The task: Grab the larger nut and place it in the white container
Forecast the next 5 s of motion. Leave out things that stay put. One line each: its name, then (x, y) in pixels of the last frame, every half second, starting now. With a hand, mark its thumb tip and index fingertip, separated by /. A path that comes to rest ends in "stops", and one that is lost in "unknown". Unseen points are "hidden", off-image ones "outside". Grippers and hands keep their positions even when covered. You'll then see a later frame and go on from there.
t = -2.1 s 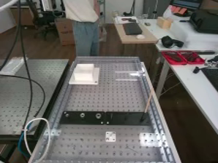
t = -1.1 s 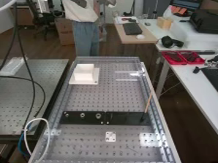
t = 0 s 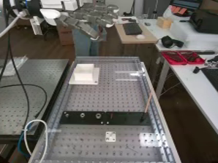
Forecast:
five-fingered robot hand: (95, 17)/(118, 9) (78, 52)/(102, 46) (70, 82)/(89, 80) (71, 103)/(85, 104) (74, 113)/(84, 113) (75, 116)/(83, 116) (76, 116)/(84, 117) (77, 116)/(84, 117) stops
human hand in black glove on the left: outside outside (79, 8)/(84, 10) (80, 16)/(84, 19) (81, 21)/(85, 23) (82, 23)/(85, 25) (82, 23)/(85, 26) stops

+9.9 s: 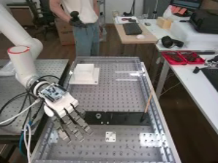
five-fingered robot hand: (79, 116)/(83, 117) (82, 103)/(87, 102) (88, 84)/(95, 83) (91, 68)/(97, 67) (89, 58)/(95, 56) (87, 59)/(93, 57) (86, 65)/(93, 63) (85, 65)/(97, 63) (86, 50)/(103, 44) (87, 25)/(110, 15) (100, 21)/(127, 11)
human hand in black glove on the left: (83, 24)/(87, 26) (85, 18)/(88, 20) (86, 13)/(90, 14) (85, 9)/(89, 9) (83, 7)/(87, 7) (81, 12)/(85, 13) (82, 14)/(86, 15) (81, 11)/(85, 12) outside outside outside
bare human hand on the right: (100, 29)/(102, 33) (100, 29)/(102, 33) (100, 28)/(101, 32) (99, 28)/(100, 32) outside outside outside outside outside (123, 28)/(129, 27) (125, 30)/(133, 29)

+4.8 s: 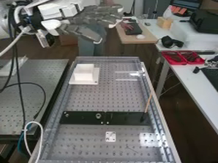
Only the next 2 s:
five-fingered robot hand: (95, 19)/(122, 8) (106, 23)/(134, 14) (109, 26)/(137, 18) (108, 25)/(136, 19) (107, 23)/(135, 18)

